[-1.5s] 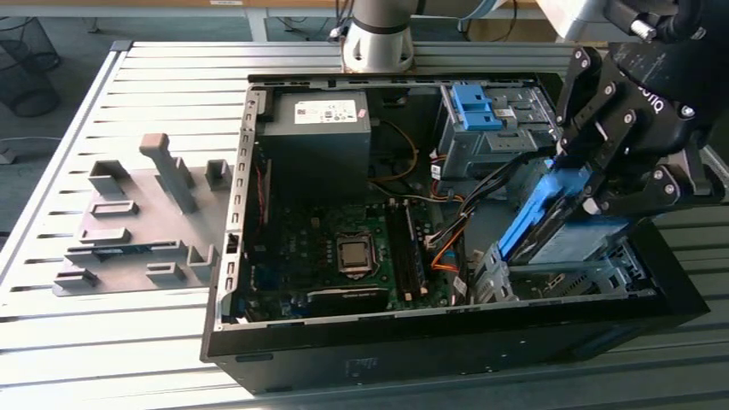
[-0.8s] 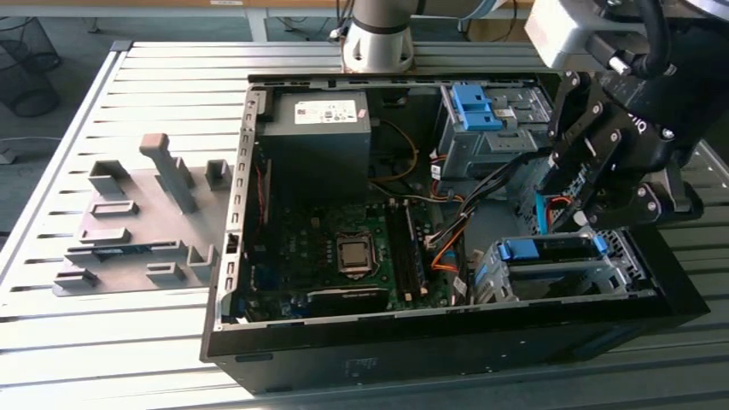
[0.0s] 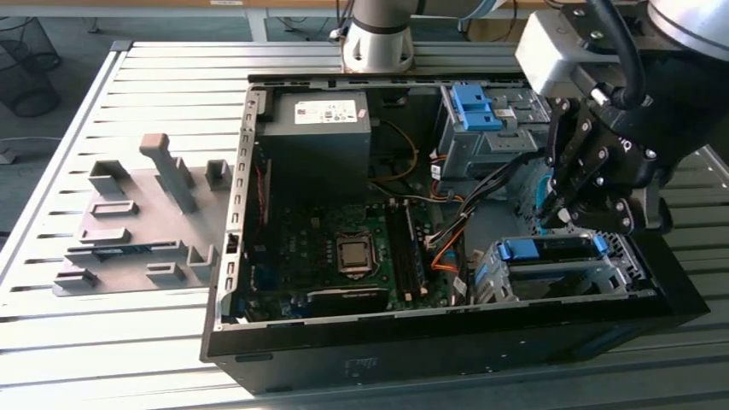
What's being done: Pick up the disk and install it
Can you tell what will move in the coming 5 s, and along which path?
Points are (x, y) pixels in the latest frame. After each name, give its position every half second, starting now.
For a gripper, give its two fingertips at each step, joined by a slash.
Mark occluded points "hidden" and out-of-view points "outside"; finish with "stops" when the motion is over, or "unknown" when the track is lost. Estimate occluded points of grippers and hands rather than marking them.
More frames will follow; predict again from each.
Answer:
gripper: (545, 212)/(551, 227) (544, 225)/(544, 225) (540, 230)/(540, 231) (538, 232)/(538, 232) (538, 232)/(538, 232) (538, 232)/(538, 232) (542, 232)/(542, 232) (558, 231)/(558, 232) (568, 231)/(569, 231) (571, 229)/(571, 230) (574, 225)/(575, 225)

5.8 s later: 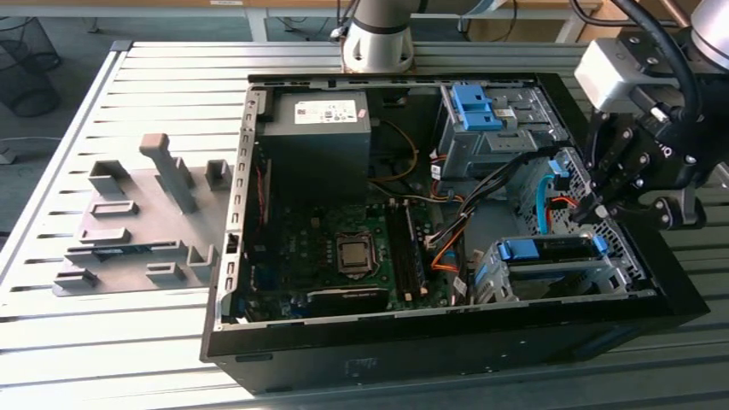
gripper: (583, 218)/(583, 219) (585, 214)/(588, 220) (585, 213)/(589, 220) (582, 208)/(588, 220) (579, 203)/(585, 216) (581, 204)/(587, 216) (582, 205)/(588, 218) (581, 207)/(587, 219) stops

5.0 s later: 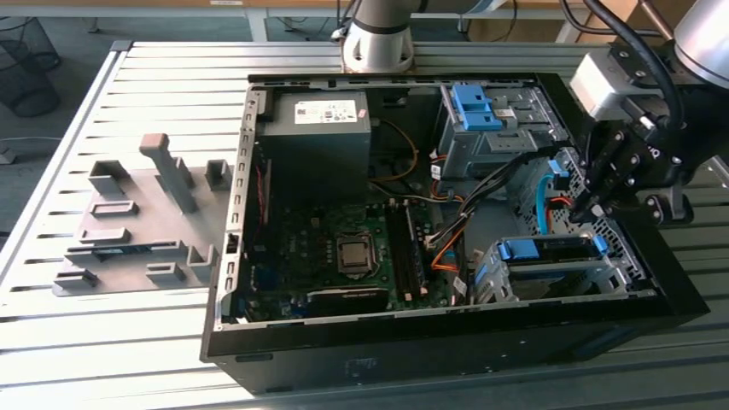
gripper: (580, 212)/(582, 217) (575, 213)/(577, 218) (576, 219)/(579, 224) (572, 225)/(575, 230) (570, 227)/(573, 232) stops

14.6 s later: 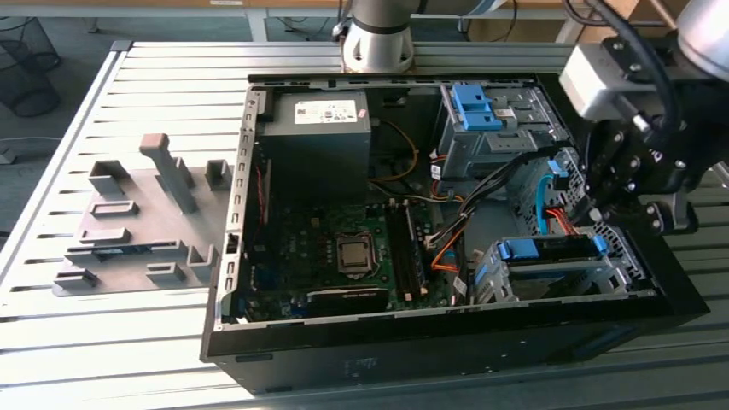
gripper: (578, 221)/(579, 222) (583, 213)/(583, 213) (573, 213)/(573, 214) (577, 204)/(577, 205) (578, 194)/(579, 195) (577, 186)/(577, 187) (572, 176)/(572, 177) (568, 169)/(568, 169) (565, 171)/(566, 171) stops

